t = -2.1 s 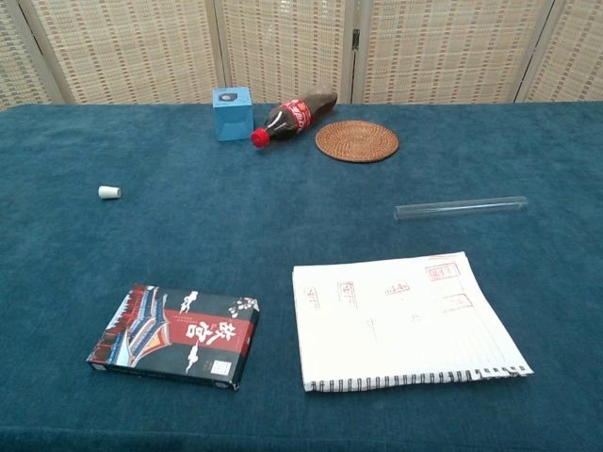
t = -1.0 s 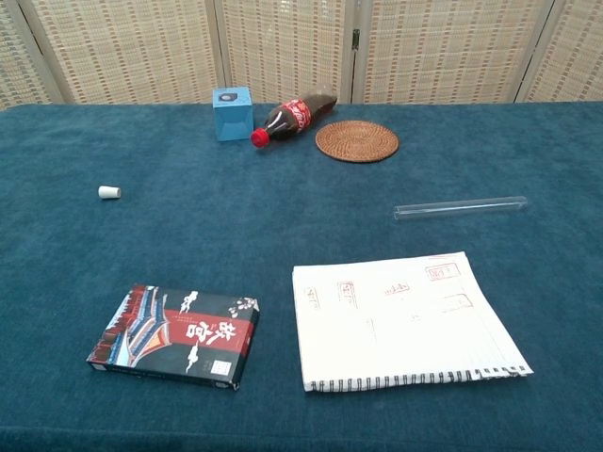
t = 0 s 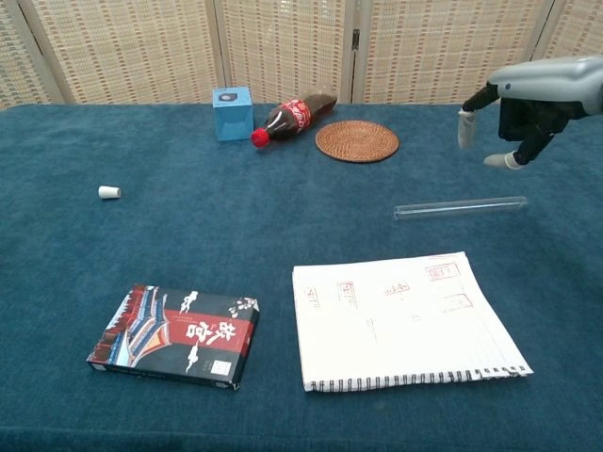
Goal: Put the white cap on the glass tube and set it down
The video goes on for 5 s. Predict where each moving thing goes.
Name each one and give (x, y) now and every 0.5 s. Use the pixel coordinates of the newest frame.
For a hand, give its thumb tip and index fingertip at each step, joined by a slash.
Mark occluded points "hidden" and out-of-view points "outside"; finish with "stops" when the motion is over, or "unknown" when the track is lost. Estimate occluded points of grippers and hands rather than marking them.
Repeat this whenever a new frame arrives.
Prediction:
clear glass test tube: (461, 208) (461, 208) (461, 208) (461, 209) (459, 201) (473, 158) (527, 107) (571, 104) (577, 115) (586, 119) (596, 119)
small white cap: (109, 192) (109, 192) (109, 192) (109, 192) (109, 192) (109, 192) (109, 192) (109, 192) (109, 192) (113, 191) (122, 190)
left robot hand: outside outside outside outside outside outside outside (37, 185)/(91, 156) (50, 205)/(95, 181) (55, 211)/(98, 188) (72, 206)/(113, 184)
right robot hand: (487, 161)/(464, 145) (469, 193)/(450, 177) (460, 210)/(444, 195) (458, 215)/(446, 202) (456, 207)/(446, 195) (471, 165)/(461, 150) (528, 116)/(517, 99) (577, 116)/(564, 98) (586, 128)/(574, 110) (593, 132)/(582, 115) (601, 133)/(592, 117)

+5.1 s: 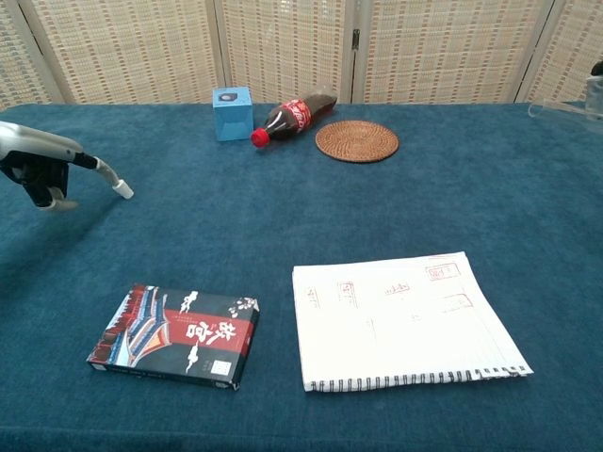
clear glass test tube: (598, 120) hidden hidden hidden hidden hidden hidden hidden hidden hidden (563, 128)
small white cap: (123, 189) (125, 187) (125, 187) (125, 187) (125, 187) (125, 187) (125, 187) (125, 187) (125, 188) (125, 179) (128, 135)
left robot hand: (75, 204)/(116, 183) (77, 197)/(120, 174) (92, 156)/(124, 128) (105, 158)/(124, 140) (117, 178)/(134, 163) (122, 189)/(137, 174) (121, 190)/(133, 178) (122, 189)/(132, 179) (122, 189)/(130, 180) (123, 180)/(129, 170) (123, 136)/(131, 125)
right robot hand: (601, 134)/(594, 117) (601, 132)/(600, 115) (601, 126)/(599, 109) (601, 128)/(599, 111) (601, 131)/(601, 114) (601, 134)/(601, 117) (601, 134)/(601, 117) (601, 133)/(601, 116) (601, 133)/(601, 116) (600, 135)/(597, 118) (566, 140)/(554, 123)

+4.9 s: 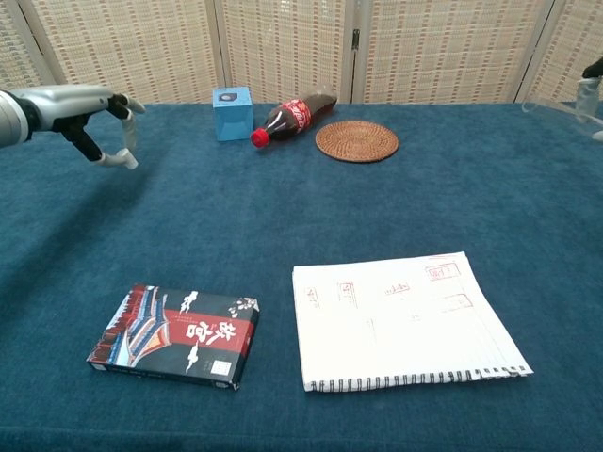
clear glass test tube: (592, 123) (483, 142) (390, 142) (332, 128) (309, 112) (299, 106) (296, 106) (292, 111) (289, 109) stops
small white cap: (127, 158) (131, 72) (177, 26) (220, 14) (237, 15) (238, 20) (237, 22) (237, 31) (238, 28) (243, 28) (246, 34)
left robot hand: (123, 159)/(131, 149) (123, 71)/(130, 58) (168, 24)/(176, 10) (210, 9)/(219, 0) (227, 11)/(236, 0) (228, 18)/(240, 2) (228, 22)/(240, 5) (229, 31)/(243, 14) (232, 29)/(245, 12) (236, 28)/(250, 11) (239, 34)/(253, 17)
right robot hand: (594, 137)/(582, 120) (486, 151)/(476, 133) (394, 152)/(388, 133) (334, 141)/(330, 121) (313, 127)/(310, 107) (304, 119)/(301, 99) (301, 120)/(298, 102) (295, 123)/(292, 103) (291, 123)/(289, 104) (288, 120)/(286, 101) (285, 118)/(284, 98)

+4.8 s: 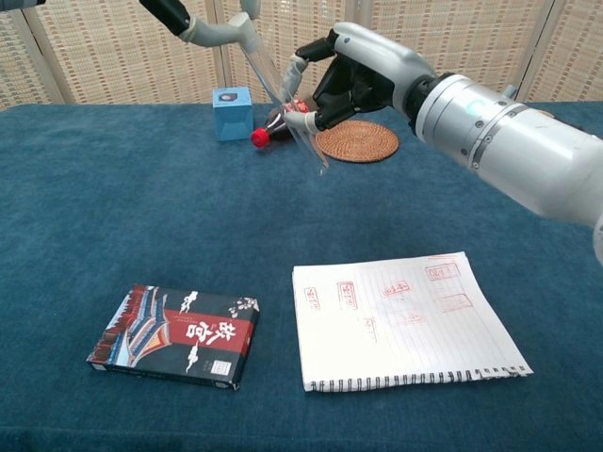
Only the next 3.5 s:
clear glass test tube: (285, 108) (285, 110) (304, 123) (350, 162) (337, 186) (333, 200) (331, 208) (331, 208)
small white cap: (245, 33) (247, 35) (249, 67) (274, 170) (264, 199) (263, 210) (263, 217) (263, 217)
left robot hand: (237, 33)/(252, 16) (241, 36)/(254, 20) (220, 57)/(241, 0) (153, 87)/(187, 17) (127, 100)/(160, 32) (122, 110)/(155, 44) (88, 120)/(119, 55) (41, 126)/(69, 62)
right robot hand: (286, 118)/(285, 99) (284, 118)/(284, 97) (304, 133)/(301, 113) (343, 168)/(336, 154) (327, 194)/(322, 182) (325, 203)/(319, 182) (363, 178)/(356, 154) (420, 132)/(413, 113)

